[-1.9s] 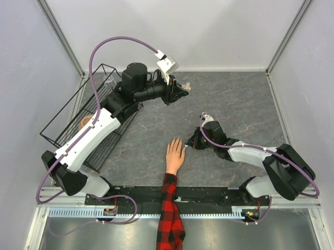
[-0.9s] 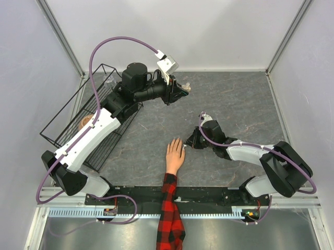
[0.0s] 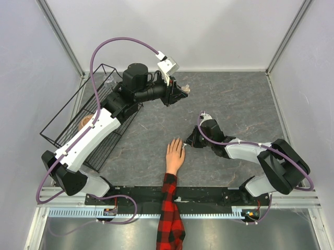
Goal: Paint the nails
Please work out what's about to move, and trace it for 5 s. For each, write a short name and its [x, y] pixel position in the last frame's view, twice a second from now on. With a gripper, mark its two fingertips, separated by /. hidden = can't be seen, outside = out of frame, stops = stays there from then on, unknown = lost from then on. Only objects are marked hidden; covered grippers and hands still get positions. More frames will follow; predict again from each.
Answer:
glass nail polish bottle: [186, 89] [185, 90] [184, 90] [184, 90] [183, 89] [182, 88] [181, 87] stops

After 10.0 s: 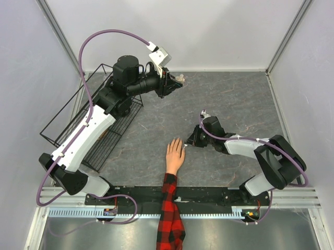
glass nail polish bottle: [180, 79] [179, 79] [179, 79] [178, 79] [177, 79] [177, 79] [175, 79] [174, 78] [173, 80] [174, 87] [174, 95]
white brush cap: [186, 144] [185, 142] [186, 143] [186, 144] [186, 145] [186, 144] [186, 143] [187, 141] [195, 128] [203, 100] [189, 85]
robot's left gripper: [180, 82]/[182, 84] [179, 81]/[181, 83] [179, 81]/[181, 83] [178, 82]/[180, 84] [178, 82]/[180, 84] [178, 81]/[179, 84] [176, 80]/[177, 82] [174, 81]/[176, 83] [174, 81]/[176, 83] [175, 89]/[176, 92] [175, 99]/[176, 102]
robot's right gripper: [187, 143]/[187, 143] [186, 140]/[186, 140] [187, 141]/[187, 141] [188, 142]/[188, 142] [188, 144]/[188, 144] [186, 142]/[186, 142] [186, 141]/[186, 141] [188, 141]/[188, 141] [192, 135]/[192, 135] [207, 96]/[207, 96] [198, 72]/[198, 72]

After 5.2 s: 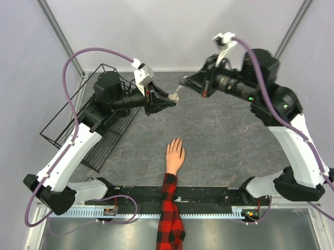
white brush cap: [181, 85] [178, 90] [177, 92] [178, 93] [180, 93] [178, 93] [176, 94] [176, 95] [176, 98] [175, 99] [176, 96]
robot's right gripper: [184, 80]/[184, 80] [180, 85]/[180, 85] [180, 87]/[180, 87] [180, 88]/[180, 88] [183, 88]/[183, 88] [181, 88]/[181, 88] [179, 89]/[179, 89] [179, 90]/[179, 90] [178, 94]/[178, 94] [177, 97]/[177, 97] [177, 94]/[177, 94]

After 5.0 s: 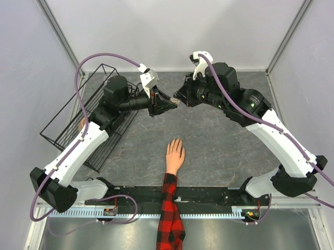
glass nail polish bottle: [175, 102] [176, 98] [176, 98] [175, 102] [174, 105] [174, 102] [174, 87] [174, 88] [168, 92] [173, 105] [173, 104]
white brush cap: [176, 96] [177, 92] [177, 91] [176, 93] [176, 95] [175, 93] [175, 80] hidden [170, 84] [174, 96] [172, 97]
robot's left gripper: [177, 102]/[177, 105] [179, 98]/[180, 100] [180, 98]/[180, 101] [177, 104]/[177, 106] [177, 106]/[176, 108] [177, 106]/[176, 108] [178, 86]/[180, 88] [179, 89]/[181, 91] [170, 93]/[171, 95] [175, 108]/[175, 110] [175, 107]/[175, 109]
robot's right gripper: [177, 94]/[177, 94] [173, 92]/[180, 90] [173, 95]/[192, 88] [182, 100]/[190, 89] [174, 99]/[178, 91] [174, 95]/[174, 95] [178, 79]/[178, 79] [173, 85]/[183, 84] [178, 92]/[197, 85] [173, 97]/[179, 90] [171, 96]/[171, 96]

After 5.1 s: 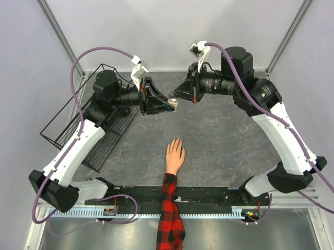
glass nail polish bottle: [173, 104] [180, 89] [176, 90] [173, 98] [172, 107] [172, 106] [174, 104] [178, 97] hidden [172, 98] [173, 114]
white brush cap: [172, 97] hidden hidden [173, 90] [172, 100] [174, 96] hidden hidden hidden [174, 90] [173, 107]
robot's left gripper: [175, 105]/[175, 107] [184, 88]/[187, 90] [183, 87]/[186, 89] [176, 104]/[176, 106] [176, 108]/[175, 110] [174, 107]/[174, 109] [173, 110]/[173, 112] [174, 100]/[175, 102] [183, 92]/[185, 95] [175, 101]/[175, 103] [175, 115]/[174, 118]
robot's right gripper: [171, 94]/[171, 94] [185, 79]/[185, 79] [178, 81]/[197, 81] [175, 97]/[182, 89] [168, 102]/[172, 95] [173, 98]/[184, 89] [169, 102]/[172, 98] [170, 92]/[170, 92] [172, 86]/[188, 84] [175, 96]/[188, 89] [171, 103]/[174, 98]

